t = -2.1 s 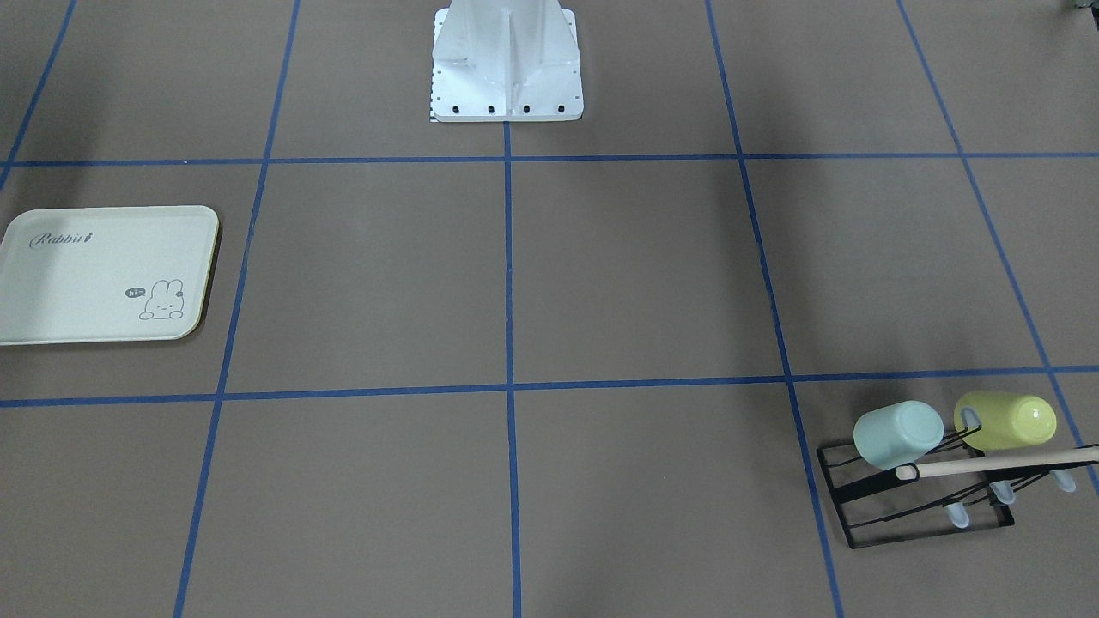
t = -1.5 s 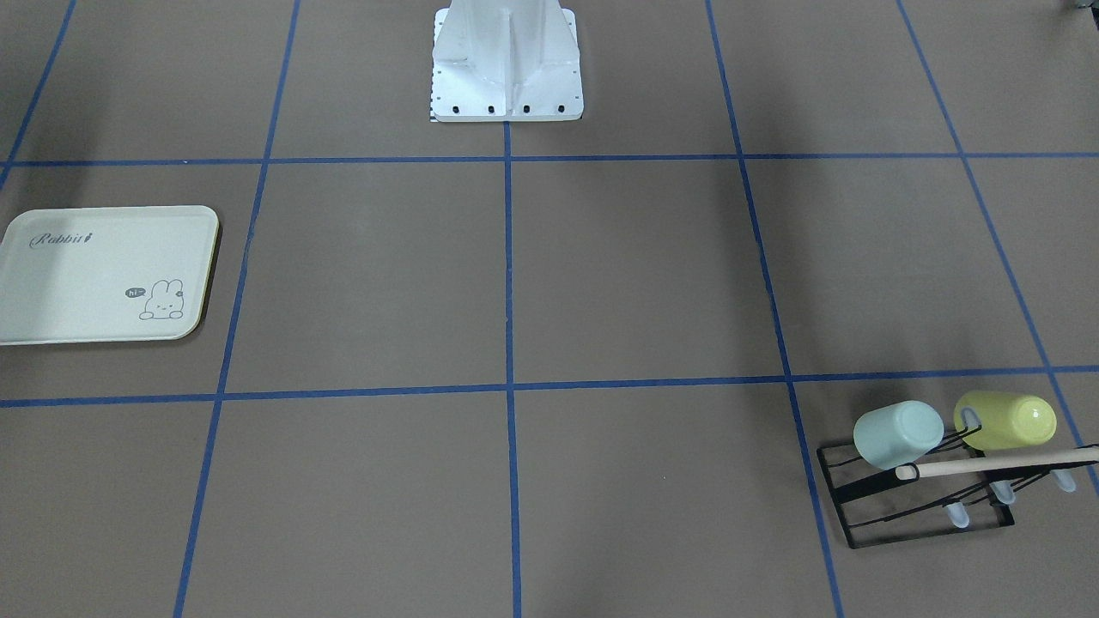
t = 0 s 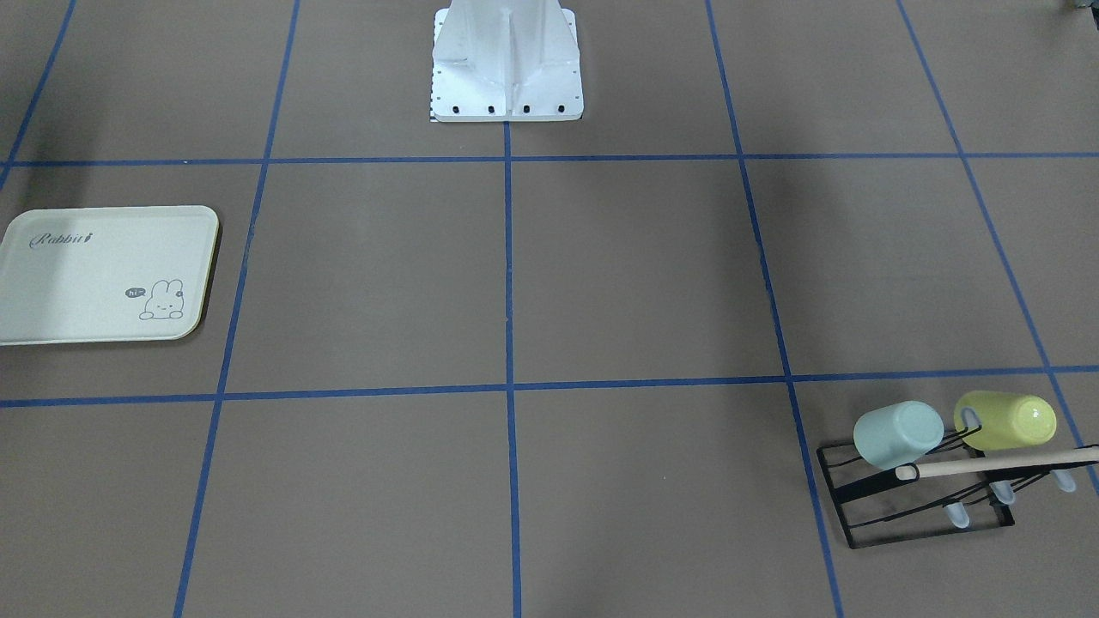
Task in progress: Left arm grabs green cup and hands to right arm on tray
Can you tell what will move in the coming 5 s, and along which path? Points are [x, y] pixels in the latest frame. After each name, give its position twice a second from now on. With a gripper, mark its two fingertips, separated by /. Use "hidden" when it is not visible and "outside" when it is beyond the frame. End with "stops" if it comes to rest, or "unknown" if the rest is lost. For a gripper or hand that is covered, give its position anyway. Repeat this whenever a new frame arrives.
pale green cup: [898, 434] [898, 434] [898, 434] [898, 434] [898, 434] [898, 434] [898, 434] [897, 435] [897, 436] [905, 426] [919, 403]
robot's left gripper: outside outside/[1073, 254] [1055, 320]/[984, 299] [984, 372]/[911, 362] [959, 411]/[885, 405] [950, 420]/[876, 415] [943, 422]/[870, 417] [940, 424]/[873, 420] [935, 424]/[877, 420] [939, 424]/[887, 421] [961, 403]/[906, 399]

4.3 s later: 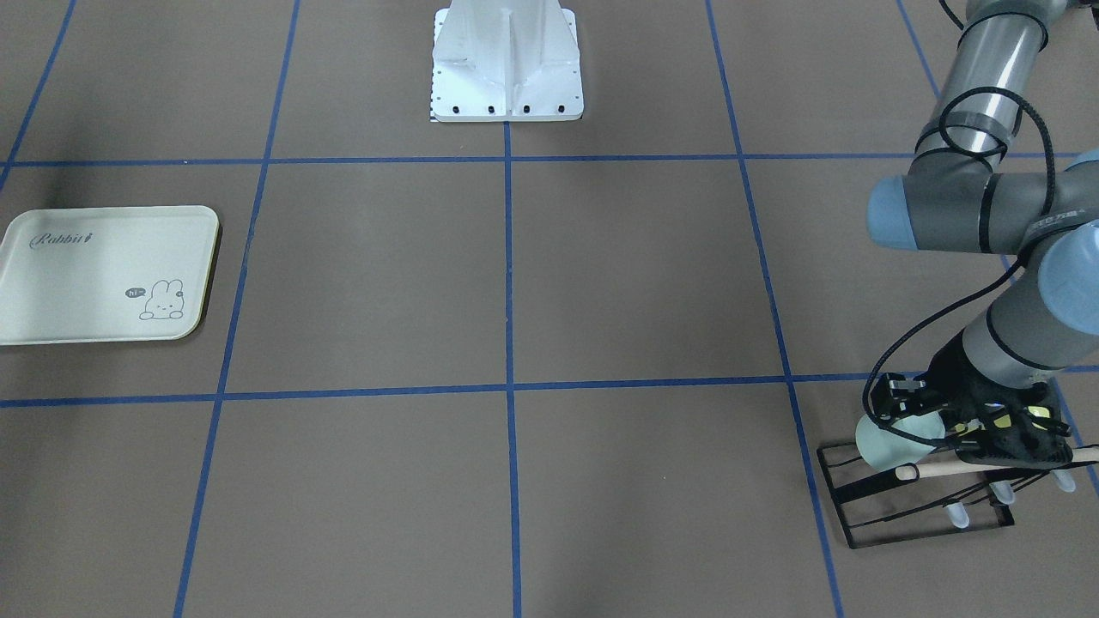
pale green cup: [900, 436] [913, 412] [926, 389] [938, 365] [832, 351] [731, 325] [659, 238] [587, 150] [565, 99] [548, 52] [541, 33]
robot's left gripper: [934, 425]/[883, 421] [950, 418]/[897, 413] [978, 374]/[920, 371] [976, 345]/[917, 345] [866, 341]/[816, 342] [758, 310]/[716, 307] [678, 232]/[645, 217] [615, 152]/[591, 121] [594, 85]/[578, 43] [575, 59]/[561, 15] [566, 48]/[552, 5]
robot's right gripper: outside outside outside outside [52, 240]/outside [176, 236]/[125, 269] [263, 181]/[234, 229] [311, 96]/[303, 166] [363, 9]/[372, 93] outside/[435, 24] outside/[469, 3]

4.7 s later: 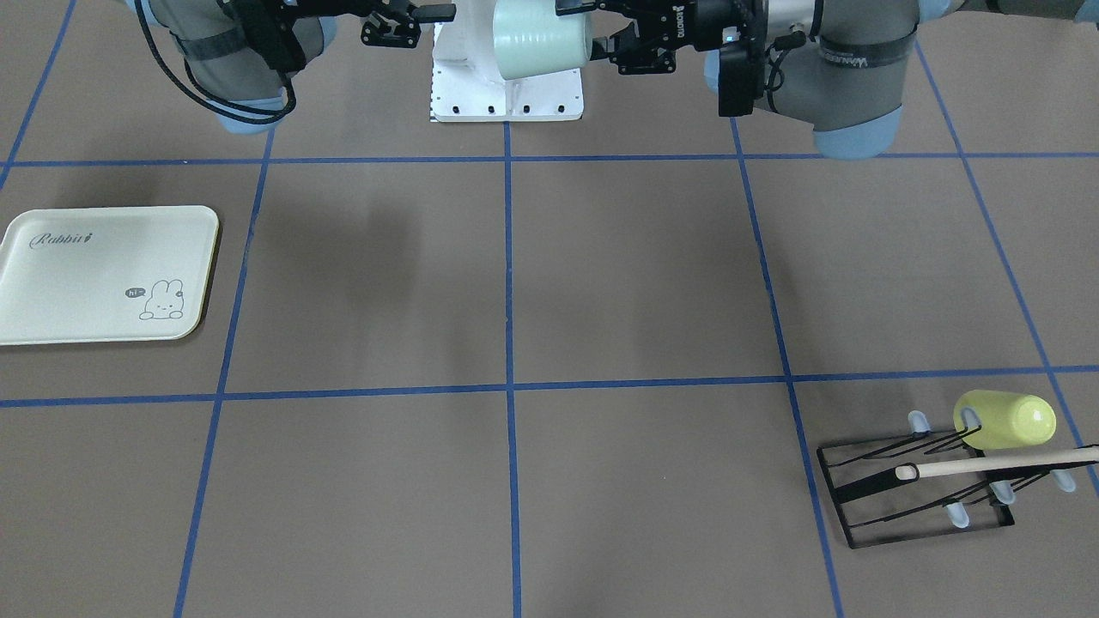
pale green cup: [543, 36] [541, 32] [539, 28] [537, 26] [536, 26] [535, 26] [528, 40] [511, 75] [482, 117] [384, 193] [283, 243]
robot's left gripper: [570, 54]/[557, 10] [565, 48]/[552, 4] [565, 43]/outside [564, 41]/outside [561, 39]/outside [561, 40]/outside [564, 38]/outside [575, 42]/outside [600, 72]/[582, 14] [659, 140]/[632, 98] [731, 223]/[689, 197]
robot's right gripper: outside/[453, 10] outside/[471, 6] outside/[484, 17] outside/[496, 21] outside/[509, 33] outside/[519, 30] outside/[527, 9] [518, 5]/[518, 10] [491, 98]/[490, 102] [405, 209]/[403, 210] [308, 233]/[305, 233]

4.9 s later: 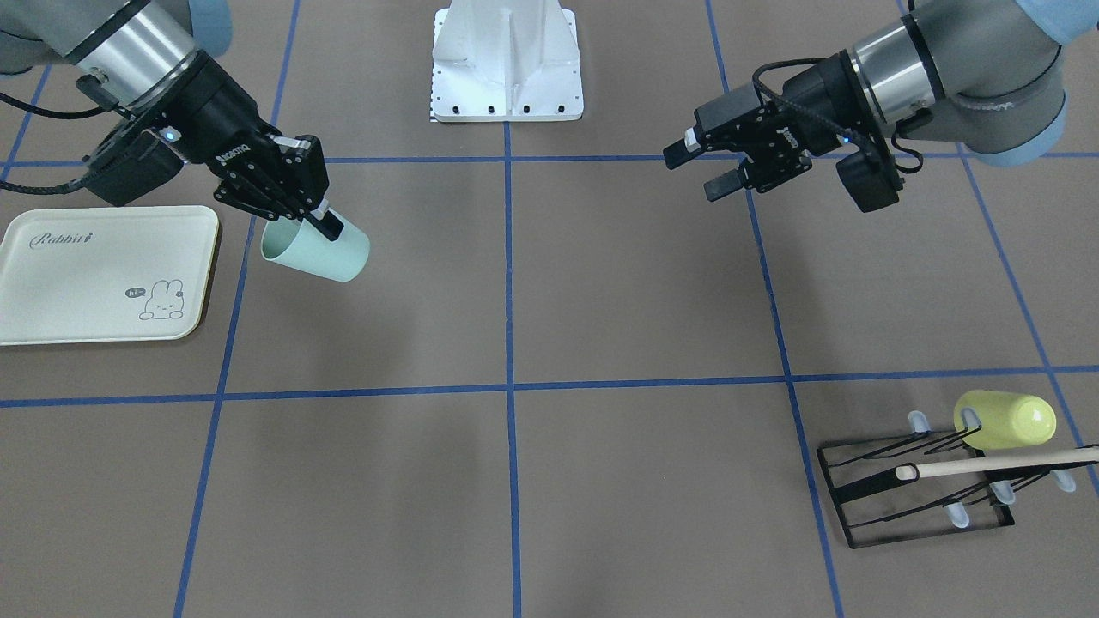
pale green cup: [316, 245] [205, 236] [94, 227] [25, 235] [33, 264] [60, 272] stops
robot's left gripper: [706, 195]/[669, 164] [803, 275]/[752, 256] [955, 291]/[896, 271] outside/[1037, 238] outside outside outside outside outside stops
robot's right gripper: [338, 234]/[335, 235] [228, 232]/[224, 233] [96, 221]/[93, 221] [41, 227]/[38, 228] [60, 263]/[57, 264] [89, 269]/[79, 270] [105, 254]/[44, 264] [12, 240]/outside outside outside outside

